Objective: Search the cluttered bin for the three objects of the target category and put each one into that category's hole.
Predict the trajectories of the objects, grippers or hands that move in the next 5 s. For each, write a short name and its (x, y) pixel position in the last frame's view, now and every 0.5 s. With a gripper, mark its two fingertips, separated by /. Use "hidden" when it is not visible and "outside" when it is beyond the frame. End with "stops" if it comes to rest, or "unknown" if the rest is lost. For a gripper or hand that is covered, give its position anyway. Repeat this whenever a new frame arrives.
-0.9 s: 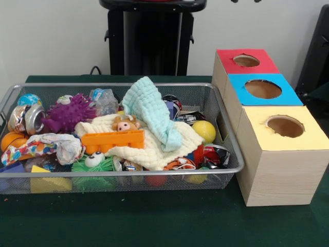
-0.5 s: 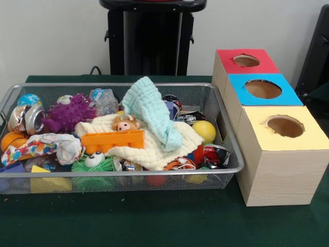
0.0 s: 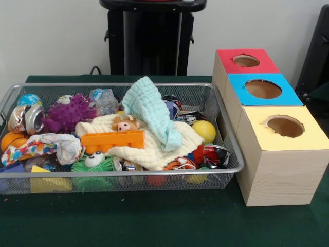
gripper: outside outside (192, 8)/(173, 7) (166, 24)/(148, 22) (171, 38)/(154, 37) (174, 46)/(158, 46) (167, 52)/(152, 52) (153, 58)/(138, 58) (141, 63)/(126, 63) (131, 63)/(116, 62) (123, 64)/(108, 64)

